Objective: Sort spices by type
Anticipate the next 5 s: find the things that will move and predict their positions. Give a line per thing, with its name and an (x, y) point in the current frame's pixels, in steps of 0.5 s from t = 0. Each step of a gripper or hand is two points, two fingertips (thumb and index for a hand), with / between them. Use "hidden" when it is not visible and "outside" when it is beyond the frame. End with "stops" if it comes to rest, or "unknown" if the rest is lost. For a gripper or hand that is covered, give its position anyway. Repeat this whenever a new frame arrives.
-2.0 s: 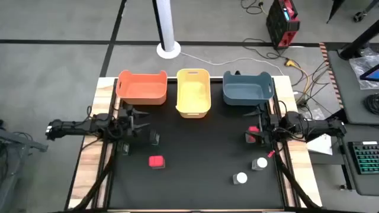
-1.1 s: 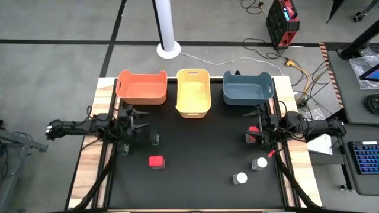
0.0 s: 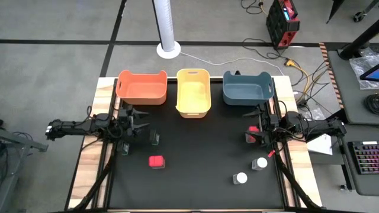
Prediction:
robot's left gripper: (150, 114)/(151, 124) (150, 114)/(151, 124) (150, 114)/(151, 124) (150, 114)/(151, 124) (149, 113)/(149, 122) (144, 107)/(143, 116) (149, 107)/(148, 113) (158, 110)/(166, 116) (149, 125)/(160, 132) (147, 132)/(158, 137) (148, 134)/(158, 138)
robot's right gripper: (241, 132)/(239, 118) (241, 132)/(239, 118) (241, 132)/(239, 118) (241, 132)/(239, 118) (241, 132)/(240, 118) (239, 124)/(239, 111) (231, 115)/(235, 103) (232, 117)/(236, 105) stops

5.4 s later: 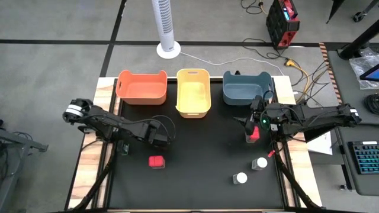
black-capped spice jar: hidden (179, 119) (189, 103) (192, 86) (197, 89) (194, 86) (194, 86) (193, 89) stops
hand on the left: outside outside outside outside (175, 212)/(181, 206) (170, 210)/(178, 198) (168, 210)/(175, 198) (166, 210)/(174, 198) (166, 210)/(174, 196) (166, 209)/(175, 191) (167, 212)/(175, 196)
robot's left gripper: (150, 135)/(156, 138) (165, 129)/(168, 132) (185, 90)/(188, 94) (186, 82)/(187, 86) (193, 85)/(193, 89) (191, 82)/(191, 85) (191, 84)/(191, 87) (190, 87)/(190, 90) (190, 87)/(190, 92) (188, 82)/(189, 88) (191, 78)/(192, 84)

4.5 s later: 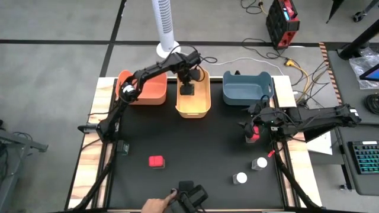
robot's left gripper: (188, 82)/(189, 88) (191, 78)/(192, 84) (205, 92)/(204, 99) (193, 110)/(192, 116) (179, 115)/(179, 121) (169, 133)/(169, 139) (169, 128)/(171, 134) (172, 139)/(172, 144) (166, 133)/(166, 137) (161, 129)/(162, 132) (160, 129)/(162, 132)
robot's right gripper: (235, 122)/(240, 112) (235, 122)/(240, 112) (235, 122)/(240, 112) (235, 122)/(240, 112) (235, 122)/(240, 112) (235, 122)/(240, 112) (234, 122)/(240, 112) (233, 121)/(239, 114) (223, 130)/(230, 122) (244, 137)/(255, 130) (254, 132)/(267, 128)

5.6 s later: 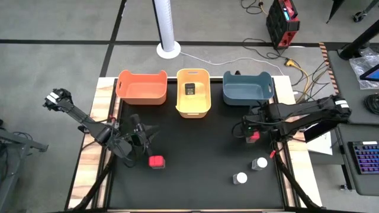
red-capped spice jar: (252, 135) (252, 135) (251, 135) (244, 130) (227, 104) (238, 83) (251, 81) (255, 85) (254, 86) (253, 88) (251, 89)
robot's right gripper: (250, 133)/(263, 130) (248, 135)/(260, 132) (248, 136)/(256, 133) (239, 133)/(246, 130) (222, 104)/(228, 101) (233, 80)/(241, 78) (248, 82)/(256, 79) (252, 85)/(259, 83) (250, 86)/(257, 84) stops

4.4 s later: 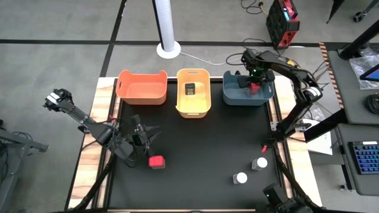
robot's left gripper: (160, 126)/(162, 130) (160, 126)/(162, 130) (160, 126)/(162, 130) (160, 126)/(162, 130) (160, 127)/(162, 130) (163, 132)/(164, 136) (174, 147)/(175, 151) (184, 152)/(186, 156) (200, 155)/(201, 159) (216, 164)/(216, 167) (222, 170)/(222, 172)
robot's right gripper: (250, 87)/(257, 86) (249, 88)/(256, 86) (248, 88)/(256, 86) (247, 80)/(256, 78) (237, 81)/(244, 77) (223, 111)/(227, 105) (224, 144)/(224, 140) (231, 154)/(231, 151) (246, 171)/(246, 169) (254, 181)/(254, 181) (247, 182)/(247, 182)

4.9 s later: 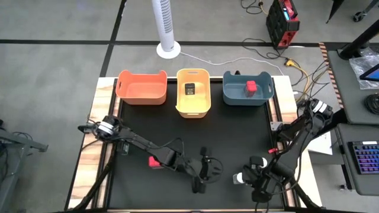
white-capped spice jar: (240, 178) (238, 177) (236, 176) (234, 176) (233, 176) (232, 176) (225, 170) (213, 159) (181, 118) (156, 86) (150, 78)
robot's left gripper: (221, 170)/(220, 173) (224, 168)/(223, 172) (226, 167)/(224, 180) (235, 169)/(234, 182) (237, 170)/(236, 182) (237, 173)/(236, 182) (236, 170)/(235, 179) (217, 152)/(217, 161) (177, 112)/(181, 121) (146, 73)/(153, 76) (149, 76)/(156, 78)
robot's right gripper: (248, 183)/(248, 183) (245, 181)/(245, 181) (242, 180)/(242, 180) (239, 180)/(239, 180) (238, 180)/(238, 180) (238, 180)/(238, 180) (245, 173)/(245, 173) (237, 145)/(237, 145) (222, 112)/(222, 112) (217, 100)/(217, 100) (215, 104)/(215, 104)

